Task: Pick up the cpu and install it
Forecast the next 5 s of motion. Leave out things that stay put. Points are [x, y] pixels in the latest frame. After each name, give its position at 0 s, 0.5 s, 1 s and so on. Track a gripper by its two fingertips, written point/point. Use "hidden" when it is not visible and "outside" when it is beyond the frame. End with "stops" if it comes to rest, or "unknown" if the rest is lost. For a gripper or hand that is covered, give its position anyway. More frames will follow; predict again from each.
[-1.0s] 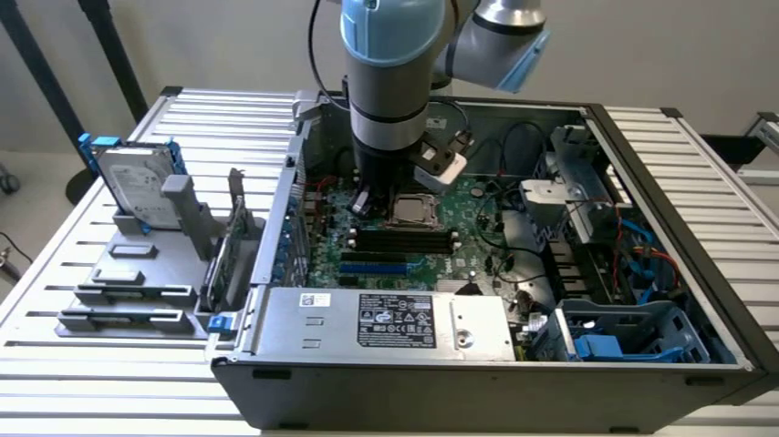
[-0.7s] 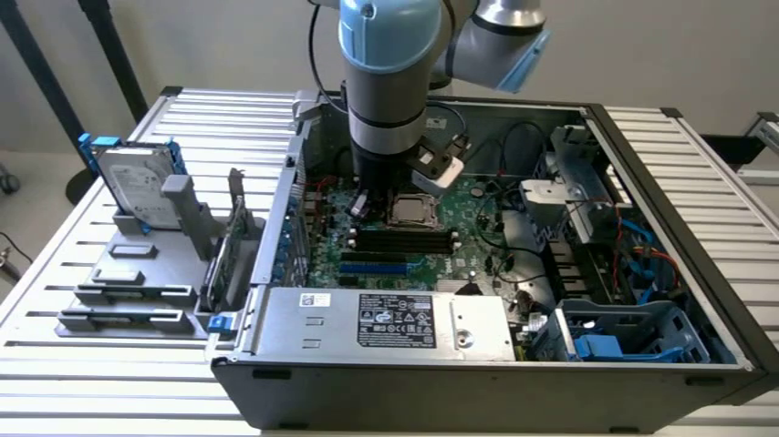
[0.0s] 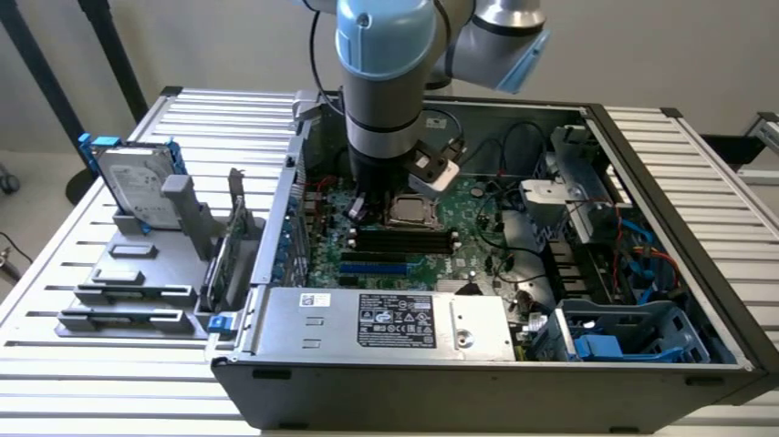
gripper: [382, 224]/[383, 223] [381, 224]/[382, 224] [380, 226]/[381, 225] [379, 226]/[379, 226] [378, 227]/[378, 227] [378, 228]/[378, 227] [377, 229]/[377, 229] [377, 225]/[377, 224] [377, 214]/[377, 214] [377, 205]/[377, 205] [376, 201]/[376, 201]

